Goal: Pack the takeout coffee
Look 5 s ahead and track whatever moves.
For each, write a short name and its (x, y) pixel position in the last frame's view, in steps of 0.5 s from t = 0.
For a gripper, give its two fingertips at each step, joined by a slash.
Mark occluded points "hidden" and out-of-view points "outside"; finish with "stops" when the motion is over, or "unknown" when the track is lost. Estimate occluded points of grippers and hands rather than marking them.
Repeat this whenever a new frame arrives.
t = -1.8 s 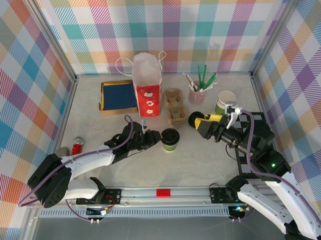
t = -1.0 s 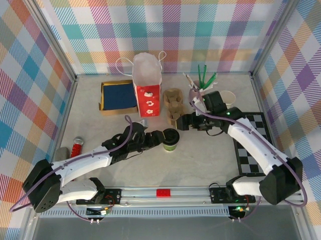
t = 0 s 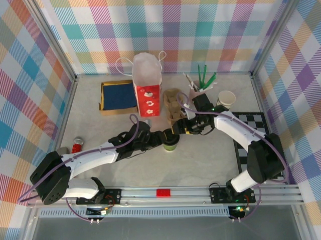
robot's left gripper: (158, 141)/(165, 137) (159, 140)/(165, 137) (159, 140)/(165, 137) (158, 139)/(164, 136) (160, 136)/(167, 133) (162, 134)/(169, 132) (163, 131)/(170, 129) (163, 133)/(169, 131) (159, 133)/(168, 130) (152, 133)/(161, 130) (151, 141)/(160, 139)
robot's right gripper: (173, 132)/(183, 132) (173, 134)/(181, 134) (173, 134)/(180, 134) (173, 134)/(181, 135) (174, 134)/(182, 135) (173, 138)/(180, 139) (172, 142)/(179, 142) (171, 144)/(178, 144) (169, 147)/(177, 147) (174, 139)/(184, 139) (173, 135)/(182, 134)

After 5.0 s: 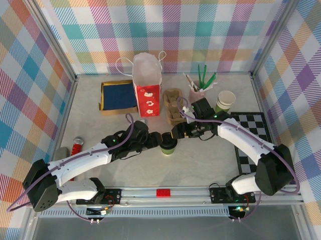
robot's left gripper: (151, 141)/(160, 139) (154, 143)/(163, 140) (154, 143)/(163, 140) (155, 143)/(163, 140) (155, 143)/(163, 140) (154, 141)/(162, 139) (156, 137)/(165, 135) (153, 136)/(162, 134) (152, 137)/(162, 135) (153, 138)/(163, 136) (154, 139)/(163, 137)
robot's right gripper: (173, 135)/(182, 135) (173, 138)/(181, 137) (173, 140)/(180, 139) (172, 140)/(178, 140) (173, 141)/(178, 141) (173, 141)/(178, 141) (174, 142)/(181, 142) (176, 143)/(184, 143) (174, 140)/(183, 141) (173, 138)/(182, 138) (174, 140)/(181, 141)

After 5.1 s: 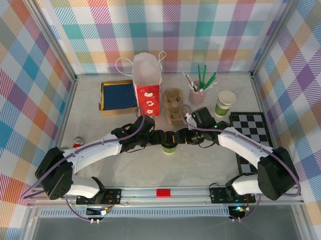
green coffee cup with black lid: (169, 142) (168, 141) (168, 141) (170, 141) (174, 142) (182, 143) (187, 144) stops
robot's left gripper: (154, 139)/(163, 137) (155, 138)/(164, 136) (156, 138)/(164, 135) (158, 137)/(166, 135) (159, 139)/(168, 136) (170, 140)/(177, 138) (174, 138)/(184, 135) (145, 123)/(155, 119) (129, 140)/(139, 134) (124, 140)/(134, 134) (124, 141)/(134, 135)
robot's right gripper: (174, 141)/(181, 141) (173, 141)/(178, 142) (173, 140)/(178, 141) (174, 140)/(183, 140) (173, 136)/(185, 136) (180, 133)/(194, 133) (186, 125)/(200, 124) (182, 117)/(193, 111) (170, 117)/(175, 110) (172, 122)/(176, 114) (169, 122)/(173, 114)

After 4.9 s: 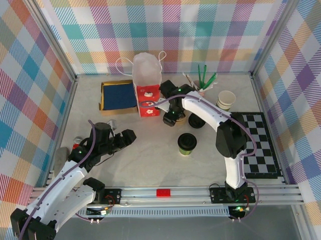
brown cardboard cup carriers: (175, 106) (175, 106) (175, 106) (175, 106) (175, 106) (175, 106) (175, 106) (174, 107) (172, 107) (170, 108) (168, 111)
robot's right gripper: (170, 123)/(174, 115) (170, 122)/(173, 114) (170, 122)/(173, 116) (170, 120)/(172, 116) (171, 119)/(172, 117) (171, 117)/(172, 117) (172, 110)/(173, 110) (170, 111)/(170, 111) (170, 107)/(170, 107) (168, 105)/(168, 105) (163, 116)/(163, 116)

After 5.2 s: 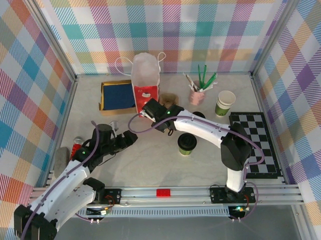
robot's left gripper: (127, 142)/(137, 136) (141, 136)/(150, 131) (148, 128)/(156, 123) (151, 125)/(159, 120) (152, 125)/(159, 119) (154, 124)/(160, 119) (155, 124)/(160, 118) (156, 124)/(161, 118) (157, 126)/(161, 120) stops
robot's right gripper: (161, 118)/(161, 118) (161, 116)/(161, 116) (161, 117)/(161, 117) (162, 115)/(162, 115) (162, 115)/(162, 115) (163, 115)/(163, 115) (163, 115)/(163, 115) (164, 114)/(164, 114) (165, 113)/(165, 113) (163, 105)/(164, 105) (169, 112)/(175, 107)

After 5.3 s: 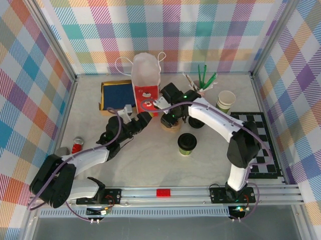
brown cardboard cup carriers: (173, 114) (173, 114) (173, 114) (173, 114) (173, 114) (172, 113) (169, 112) (168, 114) (168, 117) stops
robot's left gripper: (147, 119)/(152, 114) (137, 127)/(142, 121) (135, 128)/(140, 121) (134, 128)/(139, 121) (134, 128)/(139, 121) (134, 128)/(139, 121) (134, 128)/(139, 121) (144, 129)/(151, 123) (149, 125)/(156, 120) stops
robot's right gripper: (166, 123)/(171, 117) (163, 127)/(166, 122) (163, 127)/(166, 122) (163, 127)/(166, 123) (164, 125)/(165, 123) (164, 123)/(164, 123) (164, 108)/(164, 108) (162, 115)/(162, 115) stops

